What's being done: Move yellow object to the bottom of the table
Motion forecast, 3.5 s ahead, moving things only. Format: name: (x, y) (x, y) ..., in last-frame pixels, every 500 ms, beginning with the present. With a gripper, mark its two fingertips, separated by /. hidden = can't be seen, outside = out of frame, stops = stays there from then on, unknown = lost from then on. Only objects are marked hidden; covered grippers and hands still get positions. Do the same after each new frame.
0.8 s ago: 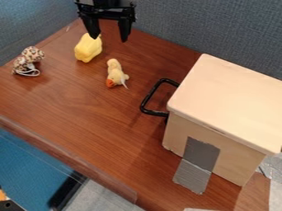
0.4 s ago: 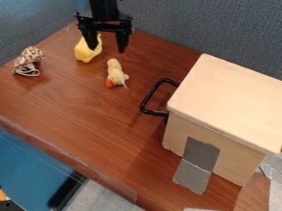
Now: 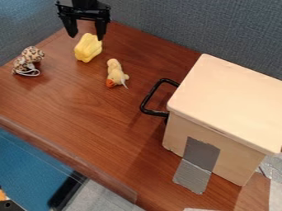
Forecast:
yellow toy bell pepper: (88, 48) (86, 47) (84, 47) (80, 59) (73, 78) (67, 98) (64, 111) (69, 114)
black robot gripper: (73, 37)/(100, 41) (72, 45)/(96, 48) (71, 52)/(93, 56) (66, 68)/(89, 71) (58, 88)/(83, 92) (50, 108)/(77, 113) (46, 120)/(76, 125) (46, 119)/(81, 124)

